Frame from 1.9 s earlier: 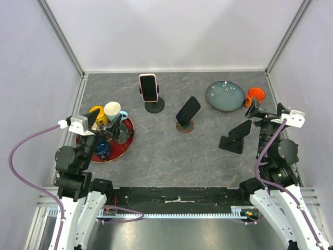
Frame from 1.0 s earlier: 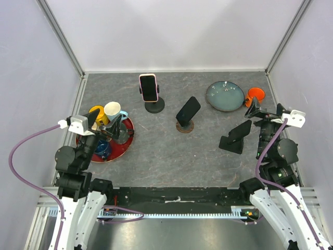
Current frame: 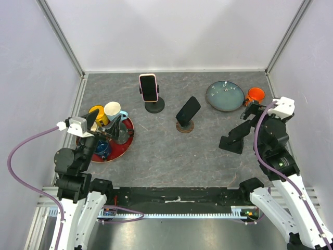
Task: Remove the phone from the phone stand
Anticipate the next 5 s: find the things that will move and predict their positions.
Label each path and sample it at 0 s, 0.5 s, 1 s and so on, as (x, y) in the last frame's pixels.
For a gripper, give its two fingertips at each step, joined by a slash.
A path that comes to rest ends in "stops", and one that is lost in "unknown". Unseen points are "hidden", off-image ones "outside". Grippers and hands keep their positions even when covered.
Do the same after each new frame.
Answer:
black phone: (240, 130) (240, 130) (240, 130) (240, 130) (240, 130) (240, 130) (241, 129) (241, 125) (235, 122) (214, 124) (199, 130)
robot's left gripper: (99, 108)/(119, 114) (99, 108)/(119, 114) (99, 108)/(119, 114) (99, 108)/(119, 114) (99, 108)/(119, 114) (99, 108)/(119, 114) (99, 108)/(119, 114) (102, 108)/(122, 114) (113, 105)/(131, 111) (139, 112)/(153, 120) (161, 124)/(173, 135)
robot's right gripper: (250, 103)/(271, 109) (249, 111)/(269, 119) (244, 118)/(263, 127) (239, 124)/(258, 130) (242, 129)/(253, 133) (240, 133)/(248, 137) (243, 133)/(246, 134) (244, 129)/(247, 129) (240, 124)/(243, 124) (219, 126)/(221, 126) (206, 130)/(207, 130)

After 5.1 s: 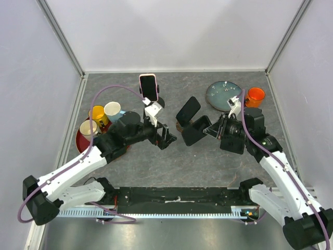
black phone: (197, 131) (187, 134) (183, 136) (182, 136) (181, 137) (180, 138) (177, 141) (165, 142) (153, 145) (149, 148) (149, 150)
robot's left gripper: (164, 126)/(176, 137) (177, 131)/(189, 146) (178, 130)/(191, 146) (175, 128)/(188, 143) (174, 128)/(188, 142) (176, 130)/(188, 144) (176, 132)/(187, 145) (165, 139)/(177, 150) (142, 139)/(157, 142) (141, 146)/(156, 148) (143, 147)/(157, 148)
robot's right gripper: (204, 130)/(206, 130) (195, 134)/(196, 134) (190, 136)/(192, 136) (189, 137)/(190, 136) (188, 136)/(189, 136) (187, 137)/(188, 137) (187, 138)/(189, 138) (190, 130)/(202, 129) (206, 125)/(222, 127) stops

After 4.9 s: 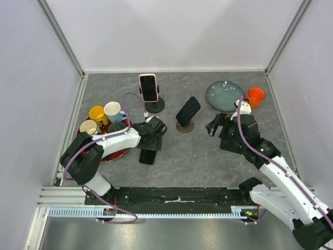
robot's left gripper: (142, 147)/(157, 148) (143, 147)/(157, 148) (143, 145)/(158, 146) (142, 144)/(159, 146) (144, 134)/(162, 134) (147, 126)/(164, 130) (150, 127)/(166, 132) stops
robot's right gripper: (207, 126)/(223, 128) (207, 126)/(223, 128) (206, 127)/(222, 128) (204, 128)/(220, 128) (199, 128)/(214, 128) (195, 123)/(209, 122) (195, 115)/(206, 116) (196, 108)/(204, 110) (194, 108)/(199, 109) (195, 109)/(197, 109) (197, 107)/(198, 107)

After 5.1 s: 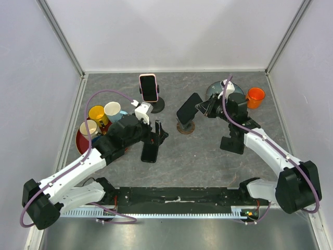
black phone: (189, 108) (186, 115) (179, 125) (177, 132) (176, 135) (175, 135) (175, 136) (173, 138) (173, 145) (172, 152) (171, 157)
robot's left gripper: (152, 128)/(167, 134) (158, 127)/(173, 135) (165, 123)/(180, 132) (167, 125)/(182, 135) (168, 125)/(184, 136) (168, 127)/(184, 137) (169, 129)/(184, 139) (169, 132)/(182, 140) (169, 140)/(182, 147) (168, 148)/(181, 155) (166, 153)/(178, 160)
robot's right gripper: (197, 106)/(199, 106) (194, 111)/(195, 111) (187, 120)/(188, 120) (184, 125)/(185, 125) (183, 127)/(184, 127) (183, 128)/(184, 128) (182, 128)/(183, 128) (181, 127)/(187, 127) (197, 118)/(213, 118) (205, 116)/(222, 117) (205, 117)/(222, 117)

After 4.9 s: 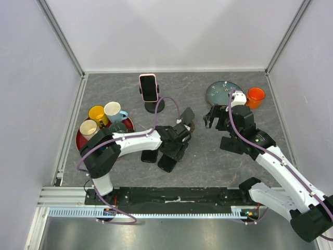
phone stand with round wooden base: (186, 121) (186, 121) (186, 121) (186, 121) (186, 121) (186, 121) (186, 121) (186, 121) (186, 117) (186, 104) (190, 94)
robot's left gripper: (166, 153)/(178, 160) (167, 153)/(179, 159) (167, 154)/(179, 161) (167, 152)/(181, 160) (168, 145)/(184, 153) (152, 124)/(170, 128) (135, 105)/(154, 106) (124, 100)/(144, 102) (121, 106)/(140, 109) (118, 106)/(137, 109) (117, 106)/(137, 108)
robot's right gripper: (205, 117)/(222, 117) (205, 117)/(222, 117) (204, 117)/(221, 118) (204, 117)/(222, 118) (205, 117)/(222, 117) (204, 116)/(221, 116) (197, 120)/(213, 118) (191, 121)/(201, 122) (190, 115)/(192, 115) (190, 101)/(190, 101) (195, 84)/(195, 84)

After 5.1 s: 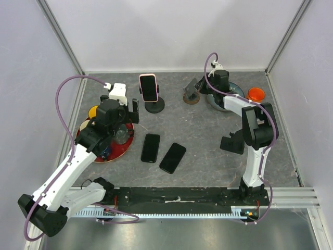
phone in pink case: (149, 88) (149, 88) (149, 88) (149, 88) (149, 88) (149, 88) (149, 88) (158, 93) (182, 113) (190, 121) (190, 124)
black clamp stand with round base: (153, 100) (153, 100) (153, 100) (153, 100) (153, 100) (153, 100) (153, 100) (162, 104) (186, 125) (194, 133) (195, 135)
robot's left gripper: (117, 107)/(137, 109) (120, 107)/(140, 109) (129, 96)/(148, 97) (136, 85)/(154, 84) (139, 76)/(157, 74) (138, 79)/(156, 77) (142, 80)/(157, 79) (150, 83)/(165, 84) (182, 101)/(195, 110) (191, 110)/(202, 121) (191, 111)/(201, 122)
robot's right gripper: (195, 86)/(195, 86) (192, 85)/(203, 87) (205, 81)/(220, 85) (201, 110)/(216, 113) (202, 118)/(216, 120) (201, 119)/(215, 121) (200, 120)/(214, 121) (201, 121)/(215, 122) (204, 122)/(218, 122) (206, 123)/(218, 124) (203, 133)/(214, 132)

